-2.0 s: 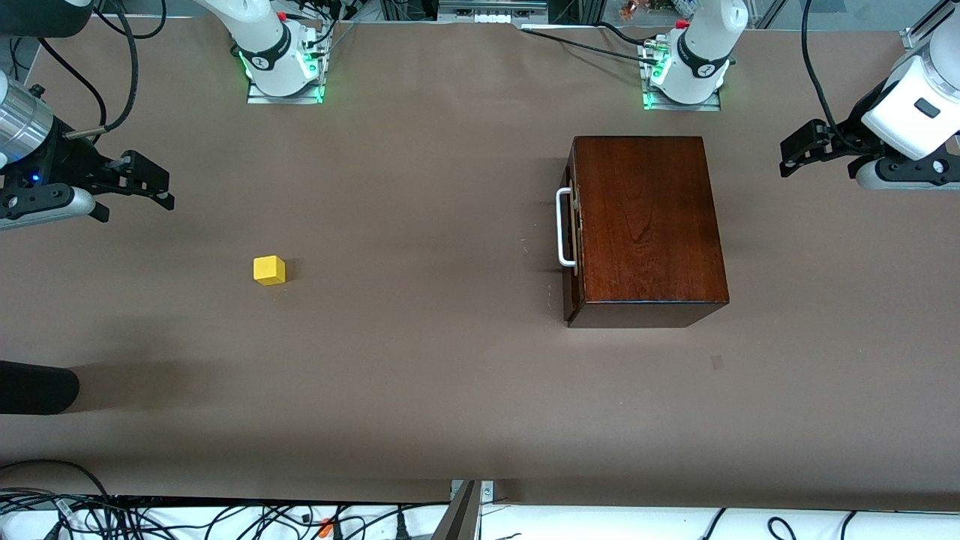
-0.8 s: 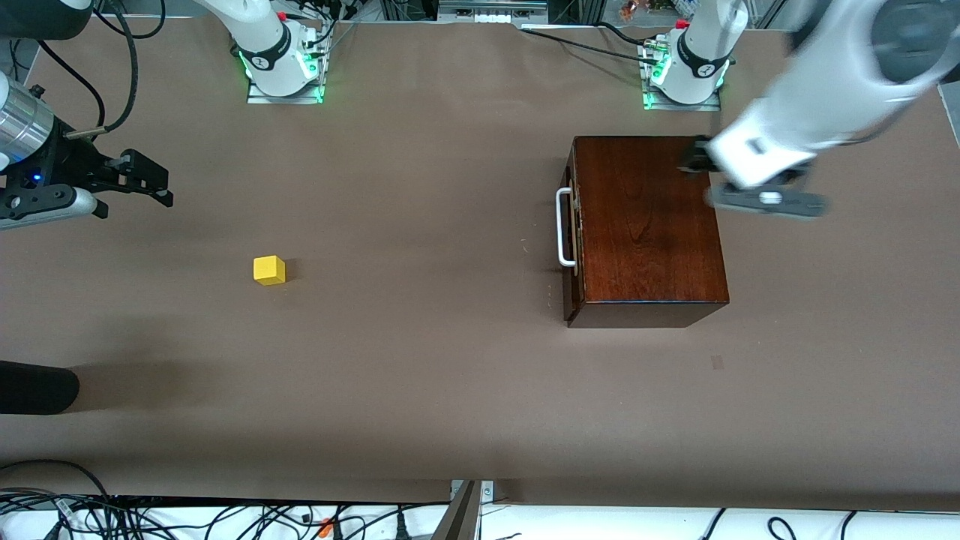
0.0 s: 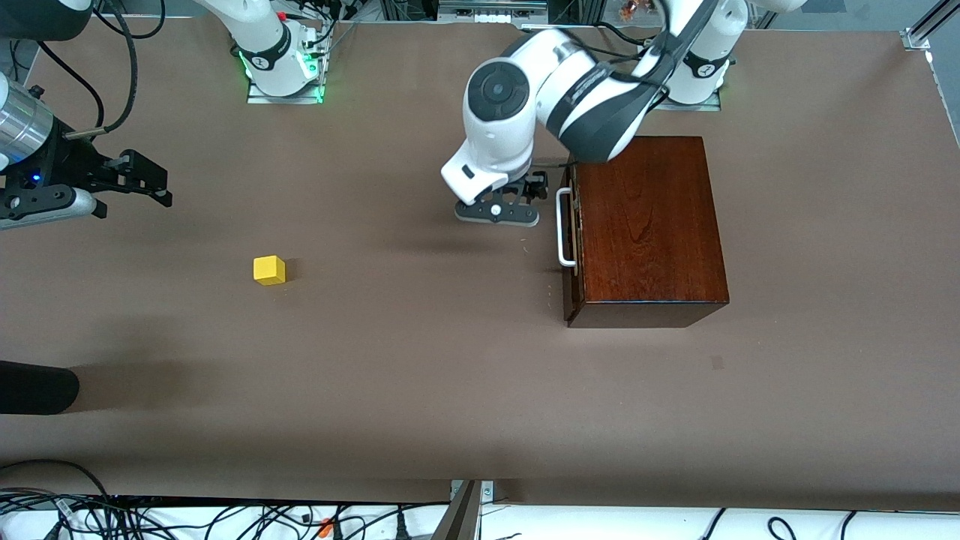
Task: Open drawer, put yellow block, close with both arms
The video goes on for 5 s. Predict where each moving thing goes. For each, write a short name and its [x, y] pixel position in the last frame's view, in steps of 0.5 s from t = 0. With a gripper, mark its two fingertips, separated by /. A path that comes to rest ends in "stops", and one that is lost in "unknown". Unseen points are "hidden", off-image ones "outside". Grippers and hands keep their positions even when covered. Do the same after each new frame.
wooden drawer with white handle: [633, 228] [633, 228] [633, 228] [633, 228] [633, 228] [629, 228] [622, 228] [615, 228] [608, 228] [602, 228] [595, 228]
robot's left gripper: [479, 193]/[527, 197] [489, 214]/[531, 214] [512, 226]/[553, 223] [522, 231]/[561, 226] [526, 237]/[565, 232] [514, 232]/[553, 225] [506, 230]/[546, 223] [499, 229]/[539, 223] [489, 228]/[529, 223] [481, 228]/[522, 223] [477, 226]/[518, 223]

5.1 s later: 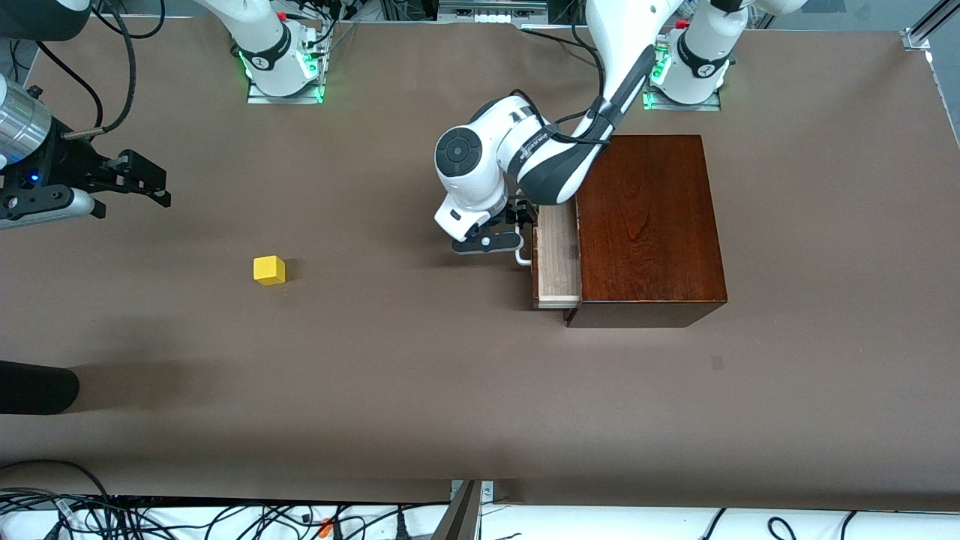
robot's left gripper: [477, 226]/[518, 223] [470, 226]/[511, 223] [466, 226]/[507, 223] [457, 208]/[498, 205] [456, 171]/[500, 170] [521, 179]/[575, 185] [649, 175]/[710, 190] [733, 178]/[797, 189] [761, 178]/[822, 184] [759, 182]/[820, 187] [771, 189]/[831, 192]
robot's right gripper: [106, 212]/[166, 202] [100, 215]/[161, 205] [99, 217]/[161, 207] [123, 237]/[180, 228] [154, 258]/[206, 249] [180, 267]/[228, 262] [215, 268]/[257, 264] [240, 270]/[280, 266] [248, 274]/[287, 270] [260, 273]/[282, 271] [264, 275]/[288, 267]

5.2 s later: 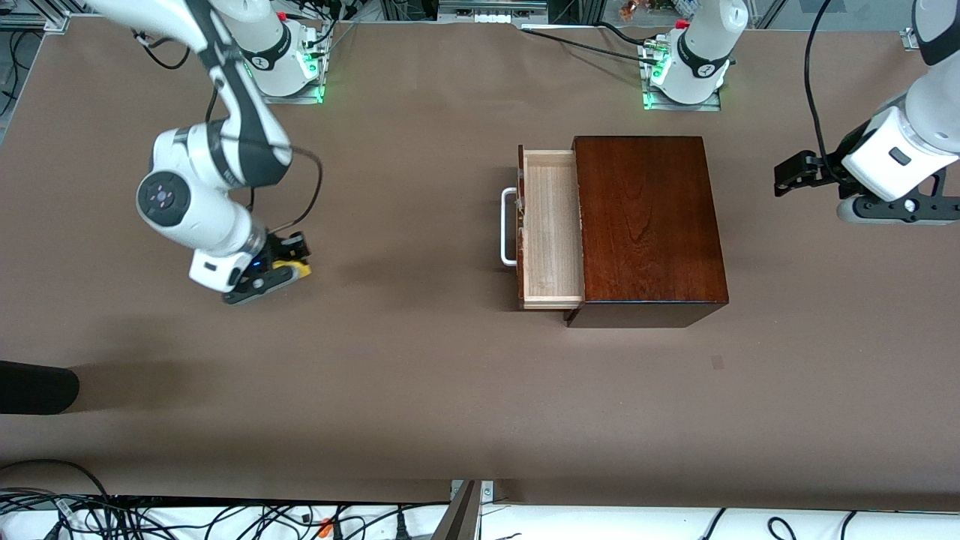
yellow block: [293, 264] [396, 232] [508, 188] [534, 216] stops
robot's left gripper: [778, 190]/[838, 192] [780, 198]/[839, 198] [778, 197]/[836, 198] [778, 197]/[836, 197] [778, 197]/[835, 198] [776, 199]/[833, 199] [776, 199]/[833, 199] [776, 199]/[833, 199] [776, 199]/[833, 199] [776, 199]/[833, 199] [755, 195]/[812, 199]
robot's right gripper: [278, 272]/[301, 262] [381, 241]/[402, 220] [506, 201]/[515, 178] [533, 231]/[537, 207] [540, 232]/[541, 209] [550, 224]/[549, 202] [549, 227]/[548, 205] [543, 229]/[541, 207] [543, 229]/[541, 207] [538, 234]/[537, 196] [493, 223]/[512, 180]

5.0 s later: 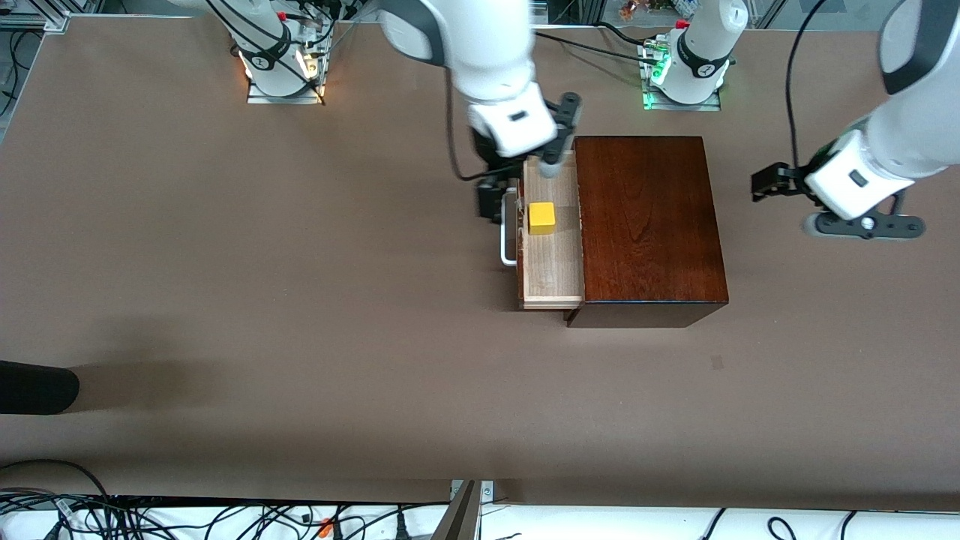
wooden drawer with white handle: [581, 228] [581, 228] [581, 228] [581, 228] [581, 228] [581, 228] [581, 228] [582, 229] [592, 229] [626, 228] [633, 228]
robot's left gripper: [756, 195]/[813, 199] [639, 176]/[691, 194] [532, 178]/[554, 199] [484, 203]/[485, 208] [496, 221]/[494, 225] [505, 228]/[504, 230] [498, 226]/[497, 227] [496, 225]/[496, 227] [504, 227]/[503, 229] [555, 222]/[554, 225] [552, 223]/[551, 225]
robot's right gripper: [495, 222]/[513, 180] [303, 237]/[353, 193] [160, 222]/[223, 202] [101, 191]/[161, 188] [90, 190]/[150, 189] [96, 193]/[155, 192] [107, 193]/[167, 191] stops

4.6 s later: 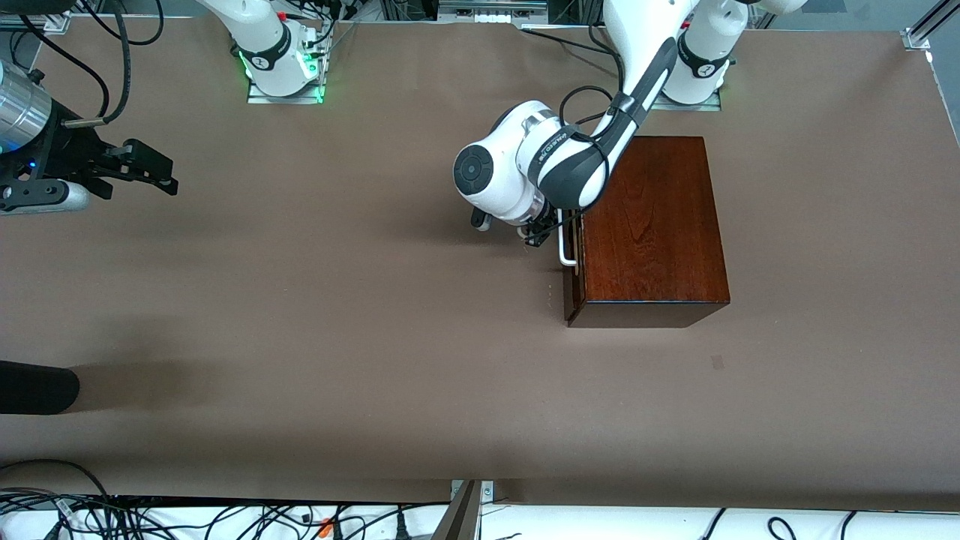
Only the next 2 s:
robot's left gripper: [555, 223]/[555, 225] [547, 221]/[547, 224] [594, 202]/[600, 222] [674, 213]/[717, 251] [778, 215]/[844, 228]

